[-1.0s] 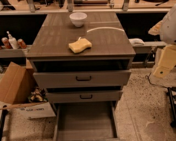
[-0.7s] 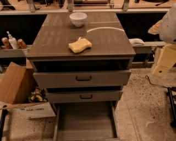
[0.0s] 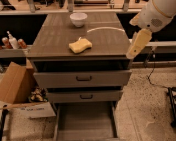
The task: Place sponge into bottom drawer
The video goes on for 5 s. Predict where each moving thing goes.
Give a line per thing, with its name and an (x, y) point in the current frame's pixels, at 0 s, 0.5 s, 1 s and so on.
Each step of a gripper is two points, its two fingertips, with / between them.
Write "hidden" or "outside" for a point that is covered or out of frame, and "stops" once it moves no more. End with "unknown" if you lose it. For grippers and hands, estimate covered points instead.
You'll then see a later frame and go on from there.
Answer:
yellow sponge: (80, 45) (80, 45) (80, 45) (80, 45) (80, 45) (80, 45) (80, 46) (81, 46) (83, 48) (85, 54) (86, 65)
robot gripper: (129, 57)/(129, 51) (111, 48)/(112, 42) (100, 46)/(101, 40) (93, 48)/(94, 42) (87, 50)/(86, 43) (82, 52)/(82, 44) (82, 52)/(80, 44) (81, 52)/(79, 44) (84, 55)/(81, 47) (85, 61)/(83, 53) (86, 72)/(84, 64)

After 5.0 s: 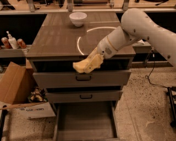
yellow sponge: (86, 65) (86, 85) (86, 107) (86, 110) (88, 119) (88, 123) (89, 123) (91, 121) (93, 118) (96, 116) (98, 118)
robot gripper: (86, 72)/(84, 64) (86, 91)/(84, 83) (84, 112)/(83, 105) (85, 116)/(83, 109) (85, 123)/(84, 118) (85, 126)/(85, 121) (86, 126)/(86, 121) (88, 123)/(88, 119) (90, 120)/(90, 116) (92, 117)/(91, 114) (92, 115)/(92, 113)

